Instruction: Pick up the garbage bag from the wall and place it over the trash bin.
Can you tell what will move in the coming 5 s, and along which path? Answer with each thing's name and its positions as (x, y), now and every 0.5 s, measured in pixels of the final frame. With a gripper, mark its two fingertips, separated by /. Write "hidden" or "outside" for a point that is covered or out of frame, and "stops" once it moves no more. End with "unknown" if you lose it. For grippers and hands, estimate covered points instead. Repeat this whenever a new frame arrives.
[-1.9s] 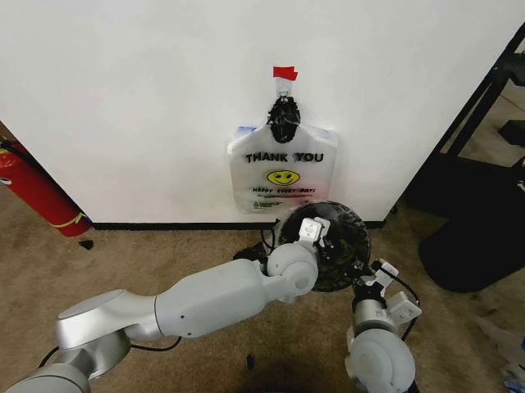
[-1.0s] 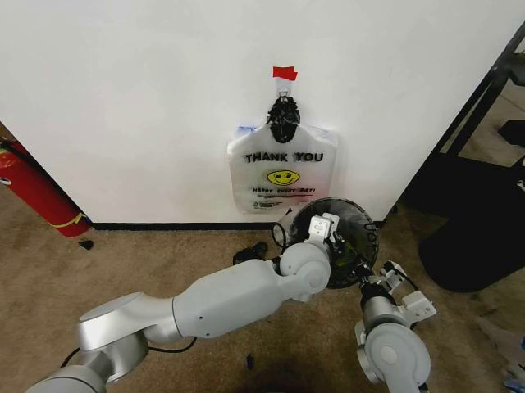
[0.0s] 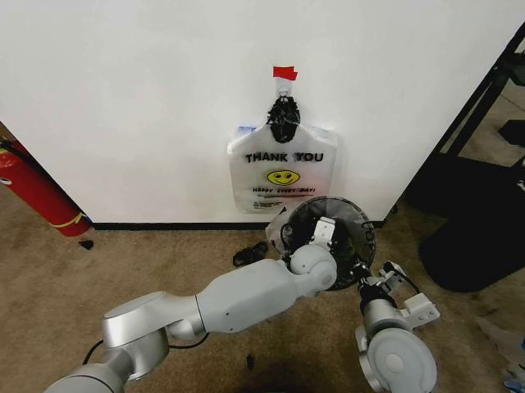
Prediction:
robot's left gripper: (325, 234)/(325, 234) (318, 234)/(318, 234) (319, 235)/(319, 235) (324, 247)/(324, 247) (317, 246)/(317, 247) (324, 245)/(325, 245) (331, 219)/(349, 224) (270, 198)/(301, 196) (257, 211)/(283, 204) (262, 219)/(281, 212) (271, 221)/(276, 219)
robot's right gripper: (357, 256)/(357, 256) (357, 252)/(357, 252) (355, 253)/(355, 253) (360, 251)/(360, 251) (355, 248)/(355, 248) (359, 249)/(359, 249) (364, 252)/(364, 252) (367, 255)/(367, 255) (355, 256)/(355, 256) stops

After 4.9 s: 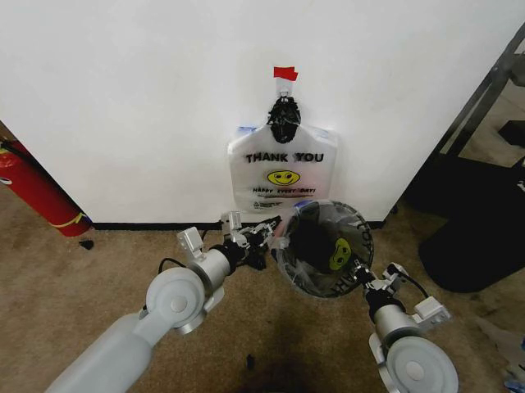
trash bin with colorful sides: (324, 249) (324, 249) (325, 247) (326, 246) (327, 246) (329, 246) (329, 248) (327, 252) (323, 266) (309, 278) (286, 283)
translucent smiley plastic bag: (323, 249) (323, 249) (324, 247) (325, 246) (327, 246) (329, 246) (329, 247) (326, 251) (321, 264) (306, 275) (282, 280)
robot's left gripper: (270, 220)/(277, 218) (277, 219)/(277, 219) (269, 223)/(269, 223) (253, 215)/(259, 211) (265, 230)/(280, 223) (274, 228)/(277, 226) (275, 227)/(275, 227) (275, 231)/(276, 231) (237, 229)/(251, 228) (179, 228)/(213, 228) (131, 249)/(169, 243)
robot's right gripper: (354, 256)/(354, 256) (354, 256)/(354, 256) (355, 255)/(355, 255) (359, 253)/(359, 253) (361, 255)/(361, 254) (360, 255)/(360, 255) (360, 256)/(359, 256) (358, 257)/(358, 256) (358, 263)/(357, 262) (343, 280)/(343, 280) (314, 281)/(314, 280)

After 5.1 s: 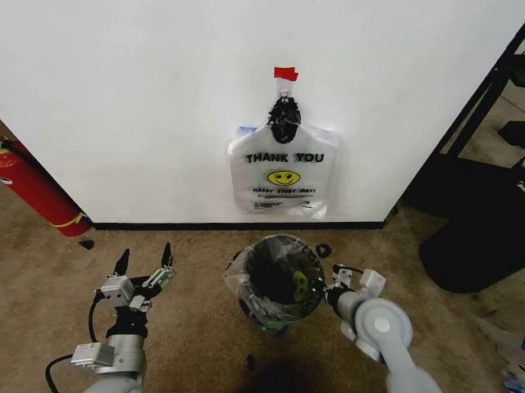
trash bin with colorful sides: (281, 284) (279, 281) (276, 279) stops
translucent smiley plastic bag: (277, 280) (276, 277) (273, 275) (270, 272) stops
robot's left gripper: (129, 250)/(166, 244) (131, 251)/(168, 244) (129, 252)/(166, 244) (130, 249)/(168, 241) (154, 241)/(192, 237) (156, 234)/(194, 232) stops
robot's right gripper: (311, 281)/(311, 281) (309, 278)/(309, 278) (311, 280)/(299, 272) (324, 270)/(303, 256) (415, 251)/(376, 240) (495, 248)/(436, 240) (497, 247)/(437, 238) (493, 249)/(433, 239) (479, 246)/(421, 237) (471, 246)/(414, 238) (461, 245)/(405, 238)

